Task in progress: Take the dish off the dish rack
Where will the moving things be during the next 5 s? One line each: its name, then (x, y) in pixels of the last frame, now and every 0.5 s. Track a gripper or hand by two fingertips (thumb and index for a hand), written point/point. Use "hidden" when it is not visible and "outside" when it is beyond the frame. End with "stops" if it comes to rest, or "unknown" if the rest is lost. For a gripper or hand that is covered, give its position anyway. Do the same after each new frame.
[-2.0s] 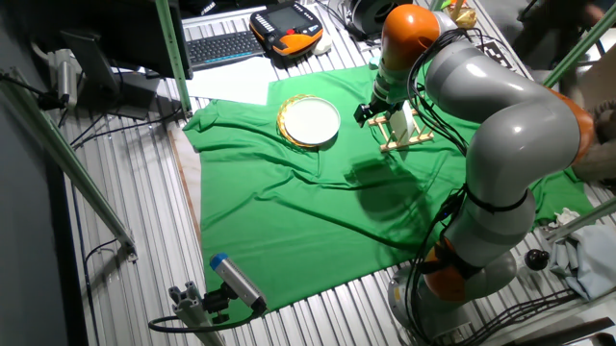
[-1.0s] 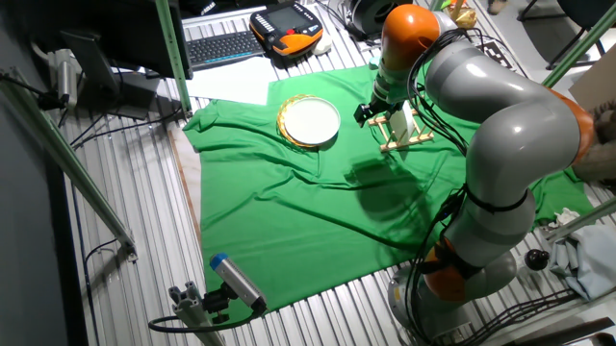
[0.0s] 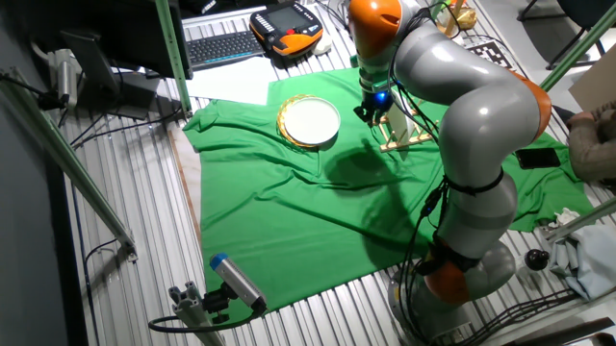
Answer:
gripper: (368, 125)/(376, 121) (372, 123)/(372, 123) (372, 123)/(372, 123) (372, 123)/(372, 123) (372, 123)/(372, 123) (373, 123)/(373, 123) (375, 115)/(381, 113) (382, 107)/(396, 101) (393, 107)/(406, 101) (398, 105)/(409, 100) (399, 103)/(404, 100)

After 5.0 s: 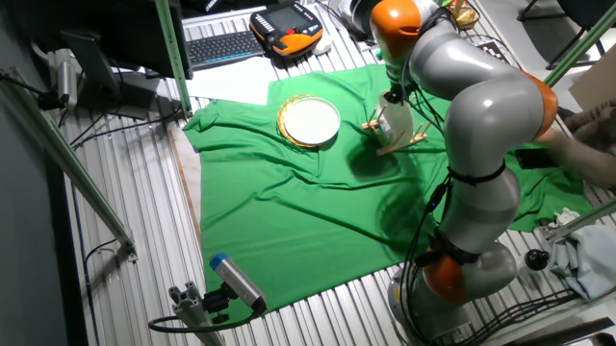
white dish: (396, 119) (391, 119) (389, 119) (390, 119) (388, 118) (384, 117) (376, 118) (366, 119) (367, 119) (366, 118) (362, 115)
wooden dish rack: (395, 131) (387, 131) (385, 133) (390, 137) (399, 144) (413, 164) (419, 172) (419, 172) (419, 169) stops
human hand on the right: (520, 139)/(510, 136) (443, 132)/(434, 140) (413, 131)/(405, 143) (418, 135)/(410, 145) (430, 142)/(423, 151) (444, 162)/(437, 172) (451, 170)/(443, 181) (452, 170)/(444, 180) (453, 167)/(446, 178) stops
gripper: (399, 103)/(404, 100) (398, 100)/(400, 99) (397, 100)/(399, 98) (397, 99)/(398, 98) (395, 99)/(396, 98) (393, 100)/(394, 99) (388, 100)/(389, 99) (382, 103)/(383, 103) stops

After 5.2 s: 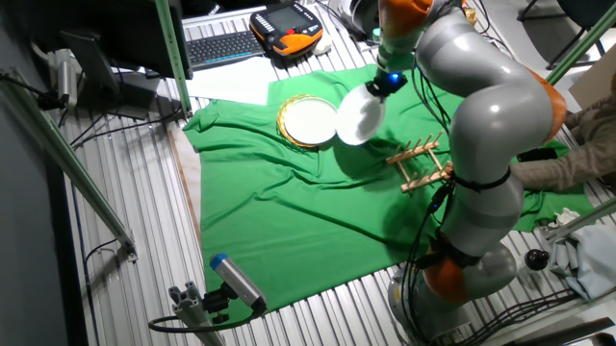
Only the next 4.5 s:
white dish: (360, 114) (338, 115) (317, 115) (315, 115) stops
human hand on the right: (453, 163)/(446, 173) (452, 163)/(444, 173) (450, 163)/(443, 173) (450, 163)/(443, 173) (450, 163)/(443, 173) (450, 163)/(443, 173) (450, 163)/(443, 173) (451, 163)/(443, 173) (455, 158)/(447, 167) (481, 134)/(471, 140)
gripper: (377, 100)/(378, 99) (357, 100)/(358, 100) (339, 105)/(340, 105) (335, 107)/(336, 107) (334, 108)/(335, 108) (332, 109)/(338, 109) (332, 107)/(340, 107) (341, 105)/(341, 105) stops

